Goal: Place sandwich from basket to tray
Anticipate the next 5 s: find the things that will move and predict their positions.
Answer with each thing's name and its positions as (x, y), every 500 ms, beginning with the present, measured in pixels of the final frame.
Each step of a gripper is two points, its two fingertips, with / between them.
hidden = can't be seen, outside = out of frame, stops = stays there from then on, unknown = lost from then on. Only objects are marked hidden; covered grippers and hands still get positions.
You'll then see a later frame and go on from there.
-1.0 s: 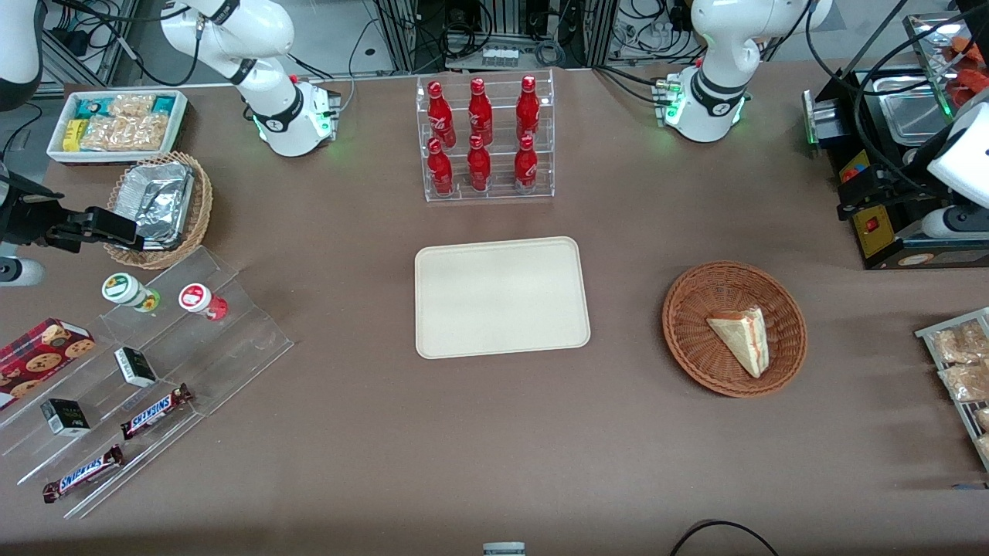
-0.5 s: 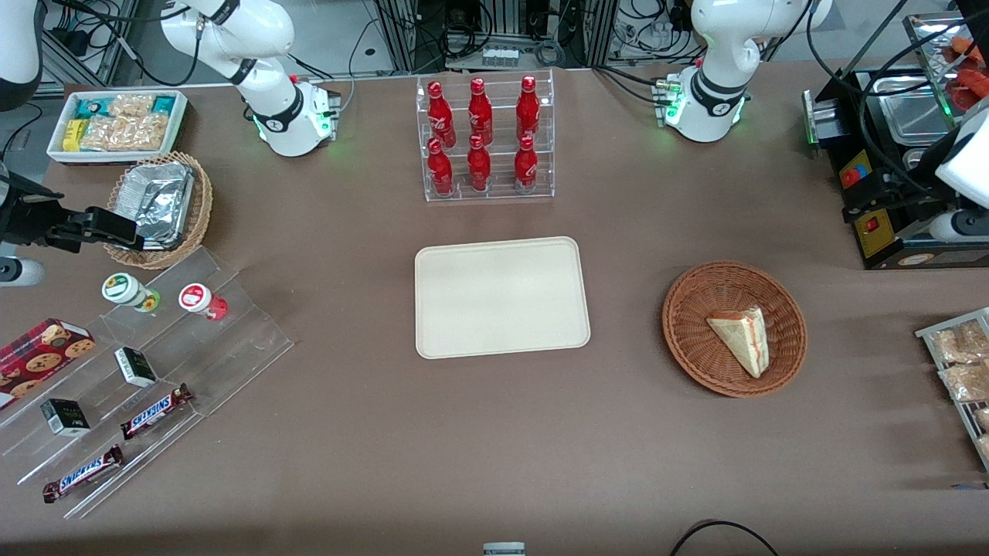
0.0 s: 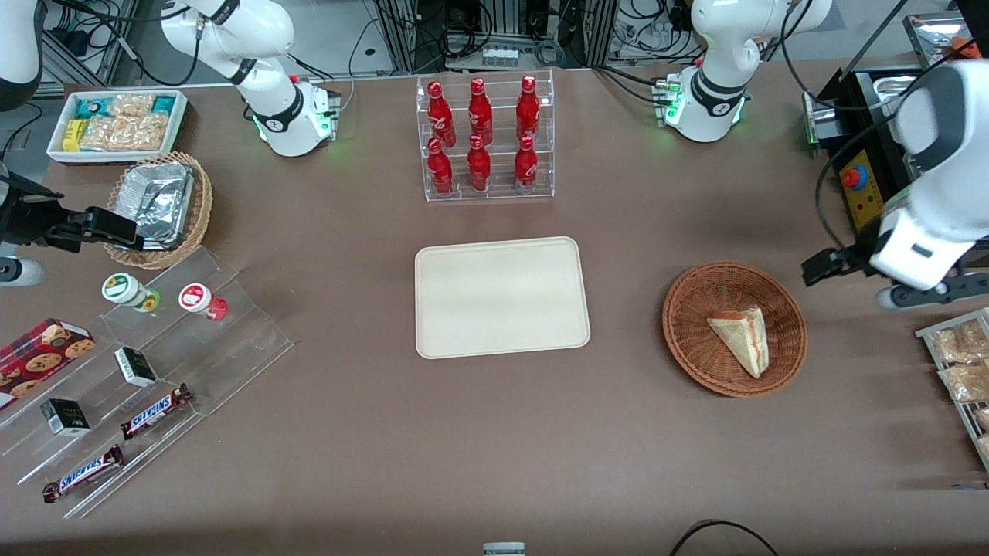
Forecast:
triangular sandwich: (743, 338) (743, 338) (743, 338) (743, 338) (743, 338) (727, 335) (695, 329) (653, 323) (558, 313) (507, 306) (500, 303)
gripper: (809, 280)/(863, 271) (769, 313)/(808, 294) (744, 332)/(779, 313) (730, 334)/(764, 315) (726, 331)/(758, 313) (738, 333)/(749, 326) (748, 317)/(755, 315) (646, 296)/(654, 295) (539, 276)/(547, 276) (502, 277)/(509, 276) (491, 276)/(497, 276)

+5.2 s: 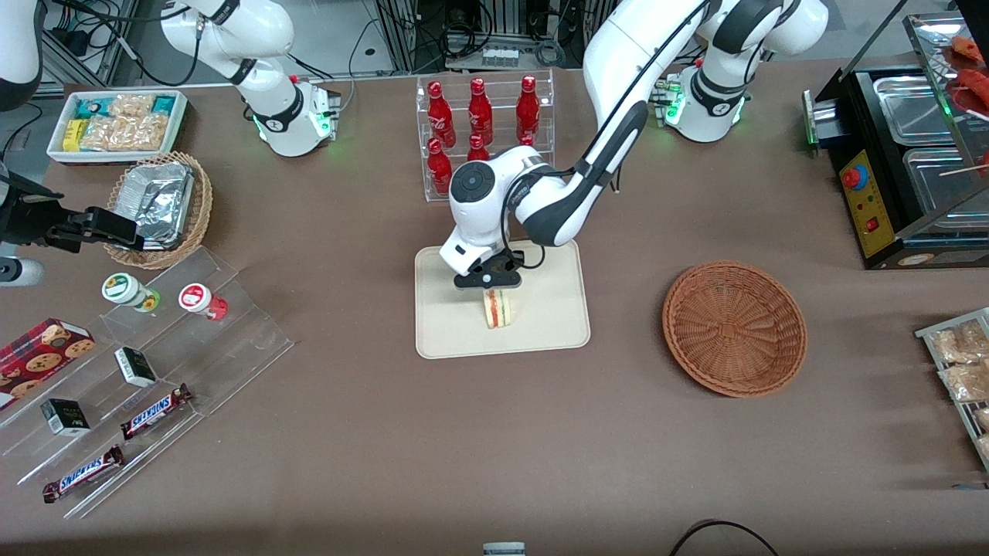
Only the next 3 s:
gripper: (491, 278)/(499, 277) (471, 282)/(509, 280) (512, 289)/(560, 276) (642, 288)/(698, 274) (755, 247)/(816, 242) (805, 237)/(866, 234) (809, 234)/(870, 231)

